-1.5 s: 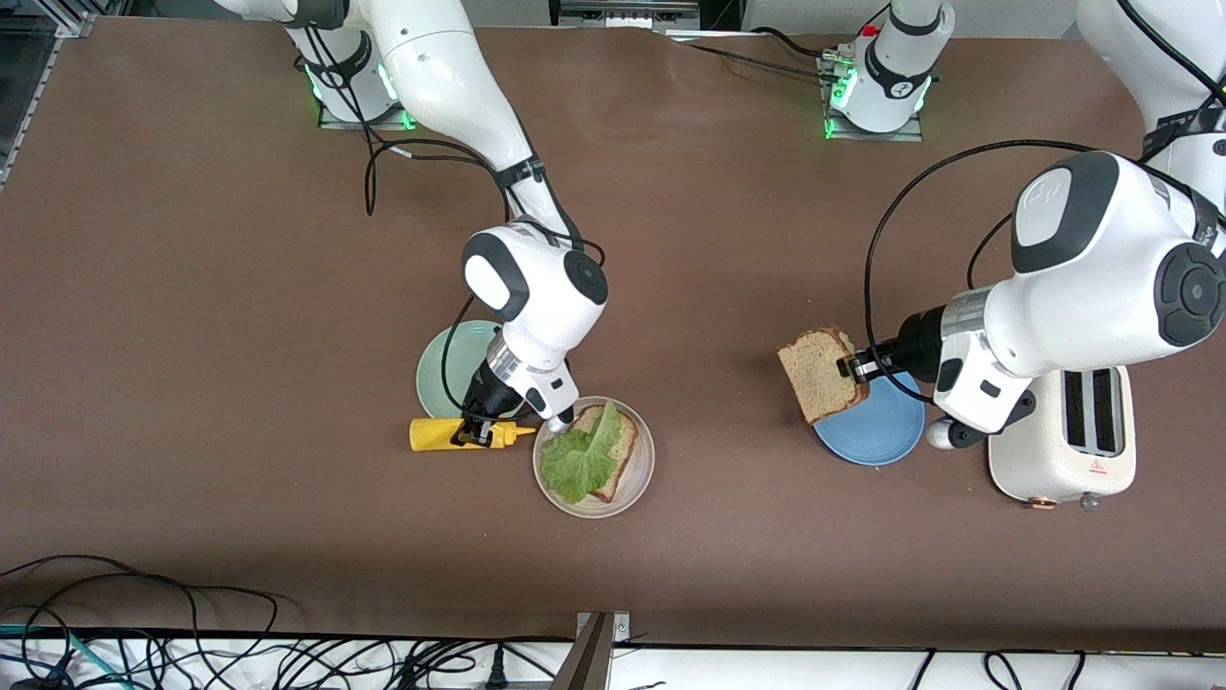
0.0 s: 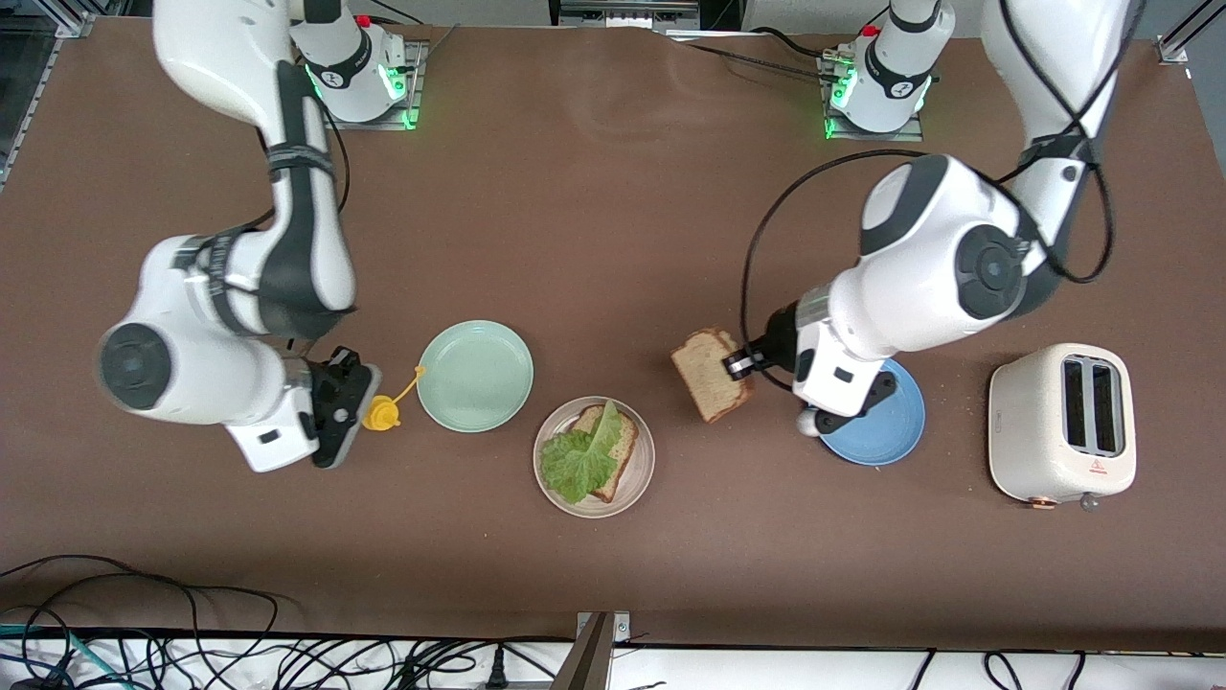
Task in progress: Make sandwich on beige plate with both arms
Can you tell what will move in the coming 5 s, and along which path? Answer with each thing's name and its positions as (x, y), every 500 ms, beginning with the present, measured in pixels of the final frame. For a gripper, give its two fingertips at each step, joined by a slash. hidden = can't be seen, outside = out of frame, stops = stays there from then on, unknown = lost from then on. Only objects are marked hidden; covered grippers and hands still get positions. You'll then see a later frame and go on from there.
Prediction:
yellow mustard bottle: (372, 410) (372, 399) (372, 389) (378, 378) (381, 368) stops
bread slice: (711, 374) (657, 407) (604, 439) (580, 460) (573, 456) (575, 458) (577, 454) (579, 454) stops
robot's left gripper: (726, 363)/(731, 361) (636, 398)/(639, 396) (591, 431)/(594, 427) (593, 442)/(596, 439) (586, 440)/(589, 437) (588, 439)/(591, 436) (587, 437)/(599, 424) (588, 439)/(612, 411) (596, 437)/(624, 407) (595, 421)/(627, 392) (616, 419)/(651, 386)
robot's right gripper: (359, 403)/(362, 399) (343, 391)/(344, 386) (365, 381)/(365, 377) (387, 377)/(386, 372) (394, 368)/(392, 363) (388, 367)/(386, 363) (391, 371)/(387, 362) (379, 381)/(360, 337) (326, 389)/(311, 337) (266, 394)/(264, 337) (261, 386)/(264, 331)

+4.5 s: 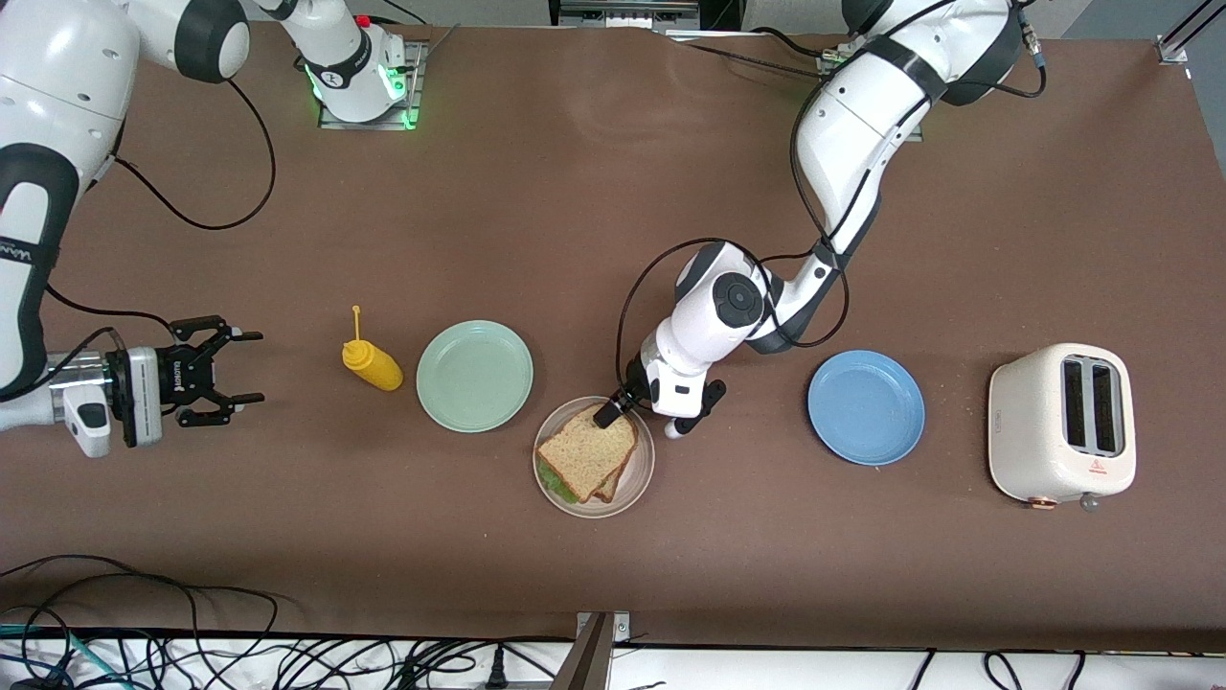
robot's left gripper: (596, 421)/(628, 392) (619, 418)/(655, 385) (743, 411)/(788, 374) (887, 366)/(951, 349) (964, 342)/(1041, 340) (1012, 344)/(1086, 341) (1011, 342)/(1085, 339) (994, 347)/(1066, 344) (994, 339)/(1068, 339) (991, 320)/(1064, 323) (998, 318)/(1073, 321)
robot's right gripper: (264, 393)/(262, 337) (259, 384)/(263, 330) (205, 357)/(228, 305) (139, 329)/(177, 279) (119, 306)/(172, 266) (120, 274)/(189, 254) (114, 245)/(189, 245) (95, 224)/(170, 230) stops

